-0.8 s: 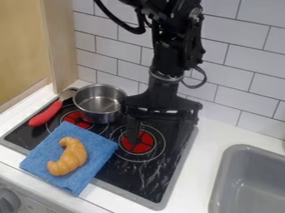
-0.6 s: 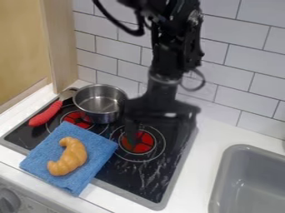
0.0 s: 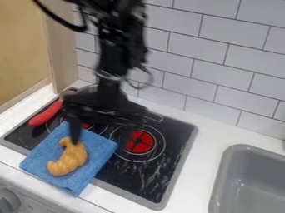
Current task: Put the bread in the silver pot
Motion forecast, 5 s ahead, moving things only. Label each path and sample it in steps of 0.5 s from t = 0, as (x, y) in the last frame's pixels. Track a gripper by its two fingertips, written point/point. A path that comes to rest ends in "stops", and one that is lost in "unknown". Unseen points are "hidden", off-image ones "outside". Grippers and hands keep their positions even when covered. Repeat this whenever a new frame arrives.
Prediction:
golden croissant: (69, 157) (69, 157) (66, 157) (62, 157) (55, 158) (51, 151) (56, 136) (74, 107) (92, 85) (100, 93) (106, 99)
black robot gripper: (75, 143)/(120, 153) (47, 145)/(88, 156) (43, 149)/(83, 162) (42, 155)/(77, 166) (42, 160)/(72, 169) (38, 154)/(68, 163) (44, 139)/(73, 146) (63, 110)/(91, 115) (81, 88)/(107, 92) (90, 95)/(116, 99) (94, 100)/(122, 104)

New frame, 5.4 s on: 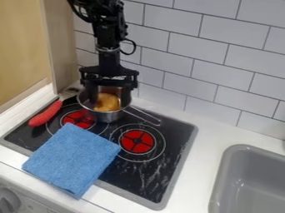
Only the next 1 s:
black robot gripper: (93, 103)/(125, 106) (86, 89)/(121, 93) (94, 92)/(132, 96)

